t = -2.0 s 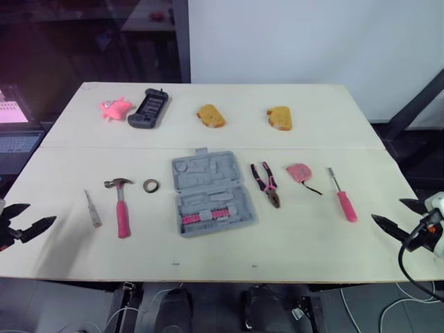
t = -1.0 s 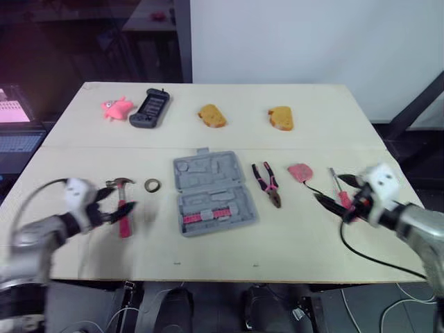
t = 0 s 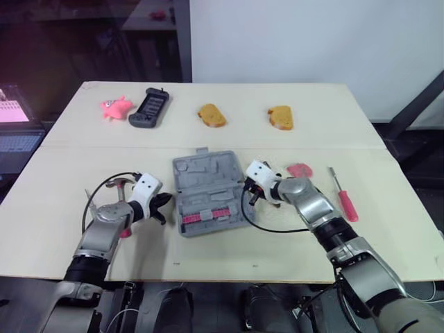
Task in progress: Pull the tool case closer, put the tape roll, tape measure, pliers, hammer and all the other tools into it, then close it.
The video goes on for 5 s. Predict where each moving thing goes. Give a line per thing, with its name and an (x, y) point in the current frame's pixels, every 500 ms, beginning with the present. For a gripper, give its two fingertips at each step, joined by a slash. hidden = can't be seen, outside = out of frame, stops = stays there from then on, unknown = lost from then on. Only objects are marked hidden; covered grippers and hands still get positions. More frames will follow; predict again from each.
grey tool case: (212, 194) (207, 198) (207, 225) (209, 240) (209, 249) stops
clear tester screwdriver: (92, 210) (92, 210) (92, 210) (92, 210) (92, 210) (92, 210) (92, 210) (93, 209) (99, 206) (104, 203) (107, 201)
left gripper: (171, 194)/(173, 196) (175, 194)/(177, 196) (173, 218)/(175, 219) (174, 228)/(177, 230) (173, 239)/(176, 241) (167, 239)/(169, 241) (122, 235)/(126, 238) (49, 217)/(60, 225) (78, 197)/(91, 210) (107, 178)/(122, 195) (129, 170)/(142, 190)
right gripper: (246, 180)/(244, 183) (239, 186)/(237, 188) (241, 214)/(239, 216) (245, 230)/(242, 232) (246, 239)/(243, 241) (253, 237)/(250, 239) (301, 228)/(296, 233) (368, 216)/(355, 232) (327, 203)/(314, 225) (286, 189)/(273, 217) (256, 181)/(244, 213)

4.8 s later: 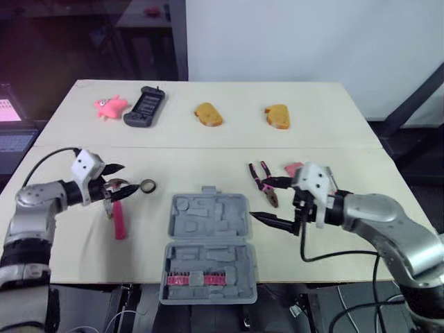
black tape roll: (151, 186) (151, 186) (151, 186) (150, 184) (154, 178) (179, 188) (183, 202) stops
left gripper: (125, 166)/(140, 186) (136, 175)/(145, 196) (148, 183)/(151, 207) (153, 184)/(154, 193) (155, 178)/(157, 184) (178, 187)/(180, 194) (182, 202)/(185, 209) (186, 196)/(182, 212) (189, 191)/(180, 215) (188, 192)/(183, 212) (188, 193)/(187, 210)
right gripper: (261, 181)/(249, 213) (249, 181)/(238, 212) (237, 181)/(226, 212) (237, 181)/(226, 211) (238, 180)/(226, 209) (237, 180)/(224, 210) (238, 181)/(225, 210) stops

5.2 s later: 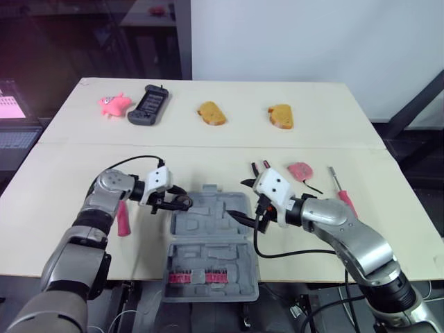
pink tape measure: (299, 172) (299, 172) (299, 172) (299, 172) (299, 172) (299, 172) (299, 172) (298, 171) (297, 170) (301, 184) (296, 229)
left gripper: (187, 194)/(189, 209) (173, 189)/(175, 203) (160, 184)/(162, 198) (133, 185)/(138, 200) (53, 214)/(70, 232) (37, 220)/(58, 240) (106, 204)/(121, 230) (150, 200)/(161, 231) (159, 206)/(168, 240) (165, 210)/(173, 244) (167, 211)/(173, 245)
right gripper: (240, 182)/(225, 211) (258, 180)/(242, 208) (277, 178)/(259, 205) (303, 181)/(283, 206) (361, 202)/(336, 225) (377, 207)/(352, 229) (337, 189)/(315, 203) (309, 173)/(292, 182) (305, 165)/(291, 177) (308, 178)/(294, 190) (304, 224)/(289, 239)

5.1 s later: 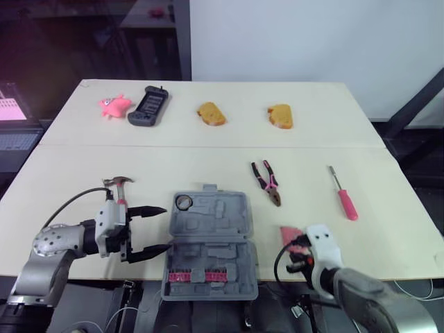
pink tape measure: (295, 239) (291, 253) (291, 253) (291, 253) (291, 253) (291, 253) (280, 241) (251, 209) (240, 202) (237, 203) (234, 205)
left gripper: (167, 211)/(173, 245) (170, 210)/(175, 245) (170, 211)/(174, 247) (169, 214)/(173, 249) (168, 213)/(173, 248) (166, 212)/(171, 247) (165, 210)/(171, 245) (163, 205)/(170, 238) stops
right gripper: (302, 234)/(288, 250) (300, 248)/(283, 264) (306, 249)/(284, 271) (306, 245)/(294, 277) (292, 237)/(303, 274) (287, 239)/(297, 272) (276, 228)/(282, 255) (252, 198)/(252, 222) (242, 191)/(241, 212) (240, 193)/(236, 213) (238, 194)/(233, 215)

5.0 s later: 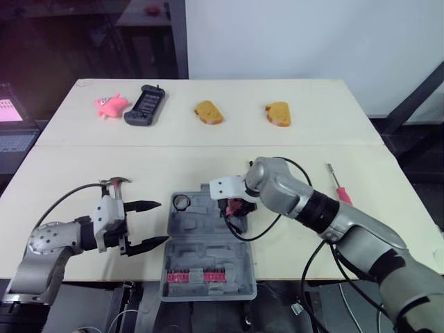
left gripper: (162, 204)/(170, 237) (162, 205)/(170, 238) (162, 206)/(171, 239) (162, 206)/(171, 239) (162, 206)/(171, 239) (147, 205)/(157, 236) (128, 203)/(140, 231) (109, 201)/(123, 227) (23, 217)/(49, 235) (18, 213)/(40, 232) (93, 207)/(109, 231)
right gripper: (238, 194)/(233, 215) (233, 188)/(228, 212) (228, 182)/(224, 209) (229, 187)/(225, 206) (232, 194)/(228, 203) (248, 196)/(244, 203) (269, 196)/(263, 204) (289, 196)/(282, 205) (386, 218)/(363, 231) (403, 222)/(377, 234) (338, 196)/(314, 212)

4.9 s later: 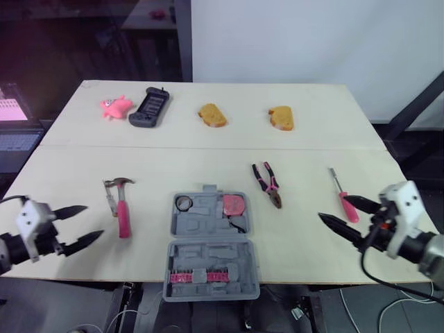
pink and black pliers: (266, 185) (265, 184) (264, 184) (260, 183) (240, 179) (221, 176) (207, 202) (196, 220) (193, 222) stops
left gripper: (88, 207)/(105, 230) (111, 209)/(125, 236) (134, 211)/(145, 241) (152, 212)/(161, 244) (149, 209)/(159, 240) (146, 206)/(157, 236) (135, 215)/(142, 247) (129, 219)/(135, 253) (131, 217)/(138, 252) stops
right gripper: (343, 197)/(318, 214) (318, 193)/(298, 207) (293, 190)/(279, 200) (270, 186)/(260, 194) (254, 183)/(248, 192) (239, 180)/(236, 189) (225, 200)/(223, 210) (215, 214)/(213, 223) (212, 216)/(210, 225) (211, 214)/(209, 228) (210, 211)/(207, 233)

